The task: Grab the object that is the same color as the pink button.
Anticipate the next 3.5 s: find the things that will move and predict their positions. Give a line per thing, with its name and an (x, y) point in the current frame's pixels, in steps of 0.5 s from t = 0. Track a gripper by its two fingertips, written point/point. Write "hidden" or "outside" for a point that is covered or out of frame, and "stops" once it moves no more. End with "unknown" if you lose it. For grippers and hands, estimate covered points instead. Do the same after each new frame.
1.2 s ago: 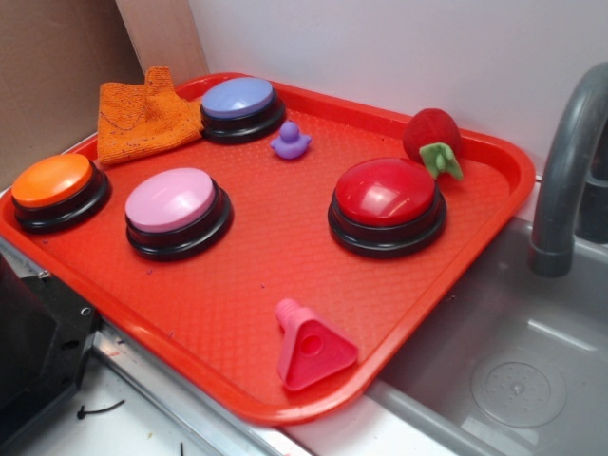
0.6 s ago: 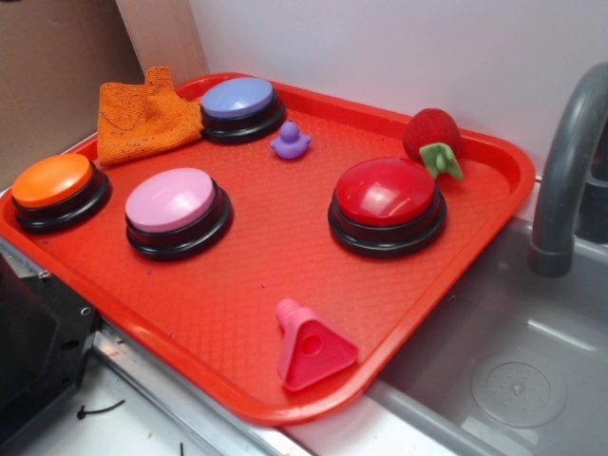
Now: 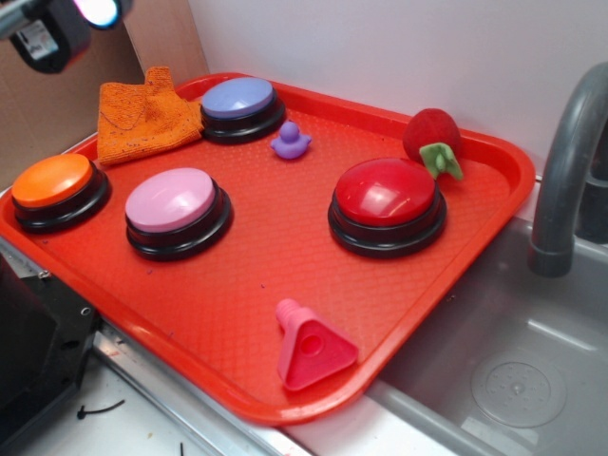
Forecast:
pink toy screw with triangular head: (313, 348) (313, 348) (313, 348) (313, 348) (314, 347) (321, 343) (303, 295) (262, 165)
robot's right gripper: (133, 30)/(95, 62) (219, 106)/(140, 153) (294, 213)/(214, 259) (339, 288)/(263, 336) (351, 327)/(276, 373) (337, 341)/(294, 368) (322, 312)/(287, 343) (253, 180)/(238, 208)

